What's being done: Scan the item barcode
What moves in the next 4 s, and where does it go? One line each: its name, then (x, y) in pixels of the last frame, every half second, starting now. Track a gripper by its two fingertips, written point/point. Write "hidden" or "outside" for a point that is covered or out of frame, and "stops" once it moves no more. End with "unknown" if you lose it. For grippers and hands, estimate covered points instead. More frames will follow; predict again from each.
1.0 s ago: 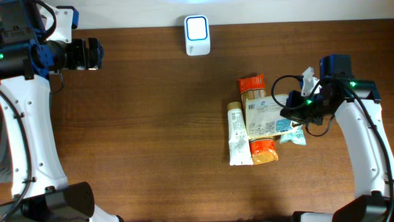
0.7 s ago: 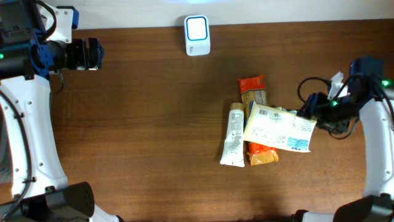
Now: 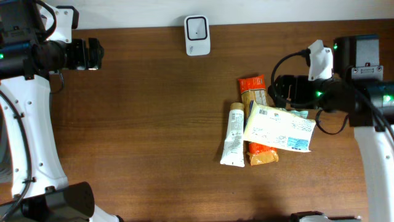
left gripper: (97, 41)/(97, 67) (97, 41)/(97, 67) (97, 41)/(97, 67) (99, 56)/(99, 82) (100, 102)/(115, 120) (98, 137)/(136, 141) stops
right gripper: (275, 104)/(271, 85) (279, 128)/(317, 124) (273, 134)/(308, 131) stops

